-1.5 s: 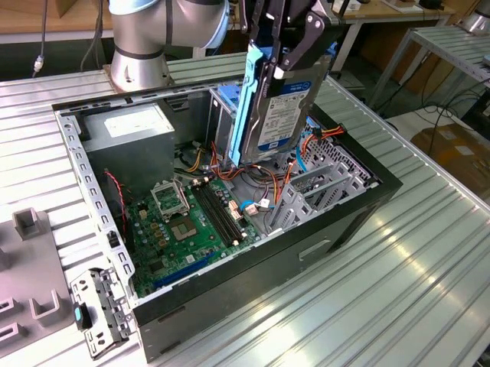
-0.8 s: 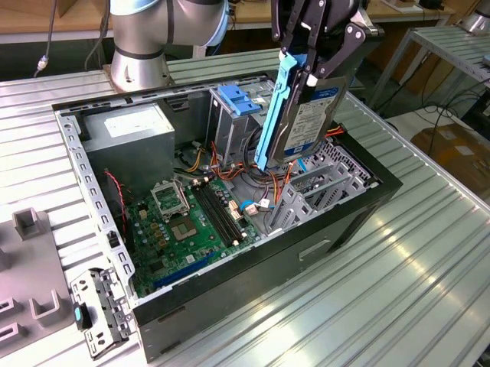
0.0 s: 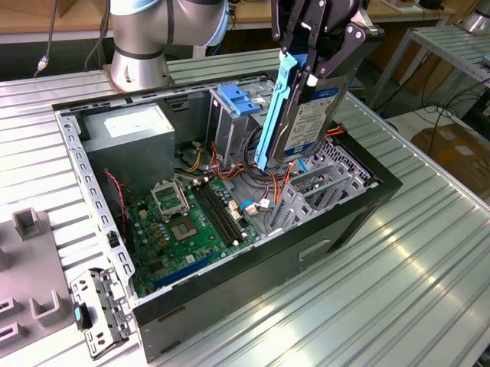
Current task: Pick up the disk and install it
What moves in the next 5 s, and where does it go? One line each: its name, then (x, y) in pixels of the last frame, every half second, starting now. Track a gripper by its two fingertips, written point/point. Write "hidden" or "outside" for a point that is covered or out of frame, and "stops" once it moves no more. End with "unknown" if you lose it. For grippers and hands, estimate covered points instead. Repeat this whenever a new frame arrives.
hard disk in blue caddy: (305, 112) (310, 116) (315, 120) (321, 120) (326, 120) (327, 120) (328, 120) (330, 121) (333, 122) (335, 126) (335, 130)
gripper: (288, 87)/(303, 100) (288, 87)/(303, 100) (297, 97)/(312, 110) (307, 97)/(322, 110) (312, 98)/(327, 110) (312, 98)/(327, 110) (312, 98)/(327, 110) (316, 98)/(331, 111) (321, 99)/(336, 112) (323, 104)/(338, 116) (326, 109)/(341, 122)

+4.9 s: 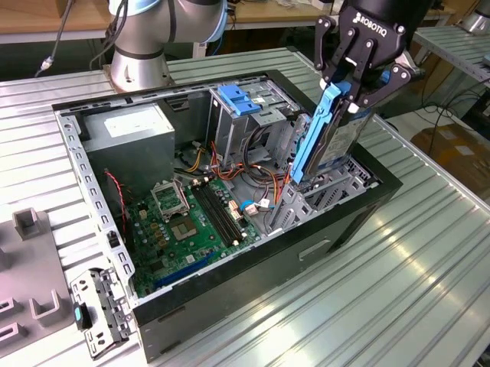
hard disk in blue caddy: (335, 130) (335, 132) (335, 135) (334, 137) (334, 139) (333, 141) (332, 142) (331, 144) (331, 145) (331, 145) (325, 158)
gripper: (325, 108)/(340, 121) (326, 112)/(340, 125) (326, 115)/(340, 128) (325, 117)/(339, 130) (325, 120)/(339, 133) (326, 121)/(340, 134) (326, 122)/(339, 135) (324, 126)/(337, 139) (322, 129)/(336, 142) stops

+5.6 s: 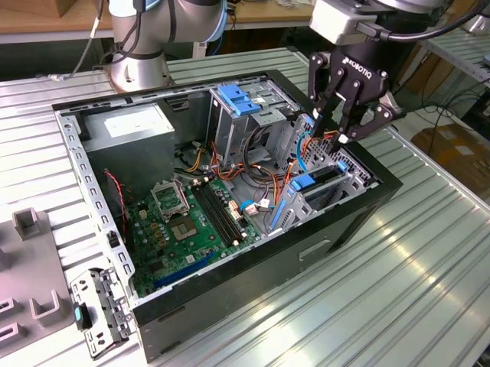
gripper: (317, 134)/(334, 150) (322, 149)/(323, 150) (319, 155)/(319, 156) (318, 158)/(318, 158) (318, 158)/(318, 158) (318, 158)/(318, 159) (319, 158)/(319, 158) (321, 157)/(321, 157) (330, 154)/(330, 154) (336, 151)/(337, 151) (340, 148)/(340, 149)

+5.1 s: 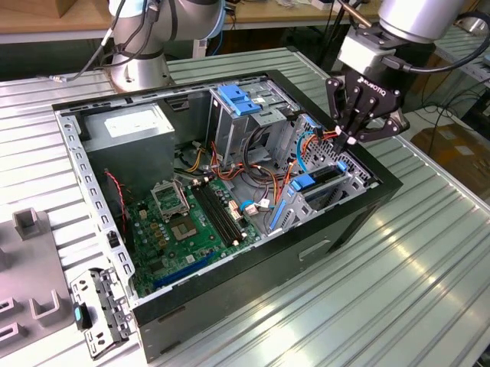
gripper: (340, 148)/(341, 148) (342, 148)/(342, 148) (342, 147)/(342, 147) (342, 147)/(342, 147) (342, 147)/(342, 147) (342, 147)/(342, 147) (342, 146)/(342, 147) (342, 144)/(343, 144) (345, 140)/(345, 140) (348, 135)/(348, 136) (348, 132)/(348, 132)

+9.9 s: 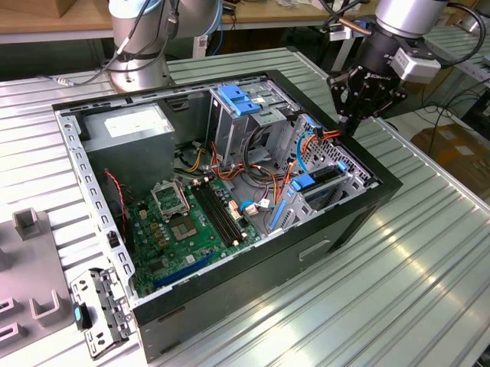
gripper: (340, 130)/(351, 131) (346, 125)/(350, 125) (346, 126)/(350, 126) (345, 127)/(349, 127) (342, 128)/(346, 129) (341, 129)/(345, 130) (341, 129)/(345, 130) (338, 130)/(342, 132) stops

